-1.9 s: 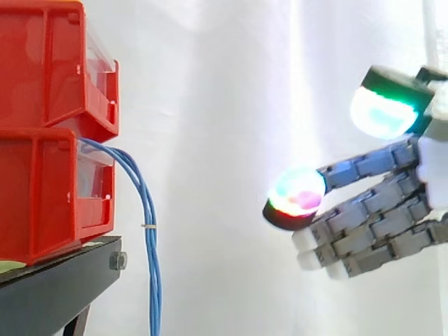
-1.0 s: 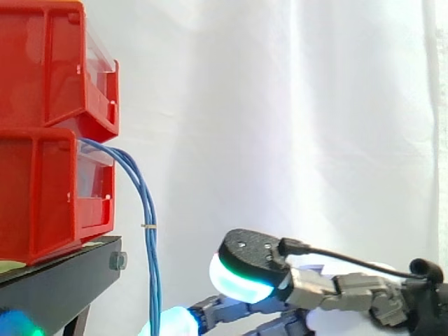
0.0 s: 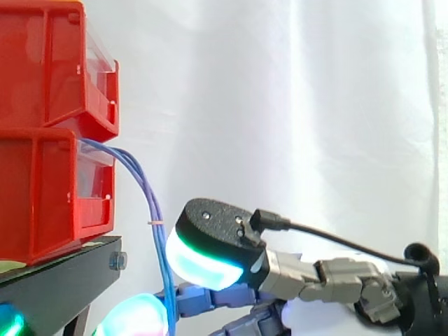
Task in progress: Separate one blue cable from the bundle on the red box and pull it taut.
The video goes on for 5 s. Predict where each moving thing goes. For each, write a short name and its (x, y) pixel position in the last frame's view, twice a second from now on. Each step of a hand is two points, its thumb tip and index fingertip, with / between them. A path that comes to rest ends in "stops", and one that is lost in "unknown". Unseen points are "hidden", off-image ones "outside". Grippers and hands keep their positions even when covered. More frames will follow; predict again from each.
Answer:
blue cable: (159, 221) (196, 224) (230, 198) (235, 176) (237, 166) (240, 158) (252, 158) (265, 163) (272, 166) (283, 140) (282, 124)
blue cable: (158, 225) (195, 227) (230, 203) (235, 181) (236, 170) (237, 161) (247, 158) (259, 161) (262, 158) (273, 135) (275, 121)
blue cable: (155, 225) (193, 227) (228, 204) (233, 181) (233, 170) (235, 161) (244, 157) (256, 159) (258, 156) (269, 132) (271, 119)
five-fingered robot hand: (192, 272)/(141, 307) (217, 238)/(186, 262) (236, 180)/(209, 205) (229, 148)/(206, 173) (225, 137)/(205, 160) (222, 129)/(205, 149) (232, 123)/(216, 147) (255, 142)/(242, 165) (271, 156)/(243, 159) (259, 112)/(246, 132) (266, 100)/(247, 117)

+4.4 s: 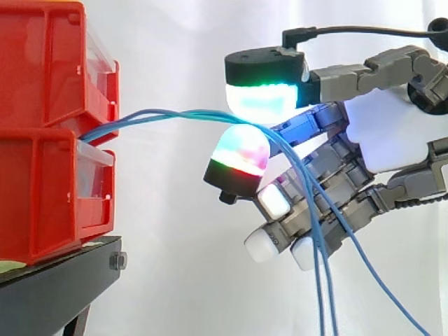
blue cable: (283, 143) (282, 127) (281, 111) (281, 98) (282, 96) (281, 95) (278, 99) (278, 108) (284, 111) (287, 109) (274, 94)
blue cable: (272, 137) (275, 124) (277, 111) (278, 99) (276, 96) (279, 100) (280, 105) (277, 109) (279, 108) (218, 150) (132, 216)
blue cable: (268, 135) (270, 122) (273, 109) (274, 97) (271, 91) (266, 95) (255, 109) (247, 114) (239, 118) (183, 161) (124, 212)
five-fingered robot hand: (258, 114)/(246, 135) (265, 103)/(247, 120) (272, 91)/(249, 104) (279, 77)/(250, 91) (274, 70)/(251, 89) (270, 72)/(251, 91) (272, 78)/(251, 98) (276, 94)/(249, 101) (278, 86)/(249, 98) (263, 67)/(252, 99) (266, 73)/(253, 96)

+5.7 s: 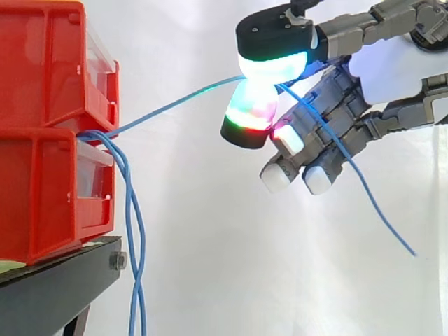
blue cable: (273, 83) (283, 80) (277, 79) (276, 68) (285, 87) (297, 134) stops
five-fingered robot hand: (268, 74)/(256, 88) (265, 54)/(257, 84) (268, 67)/(258, 86) (267, 55)/(259, 74) (274, 75)/(266, 92) (285, 121)/(276, 138) stops

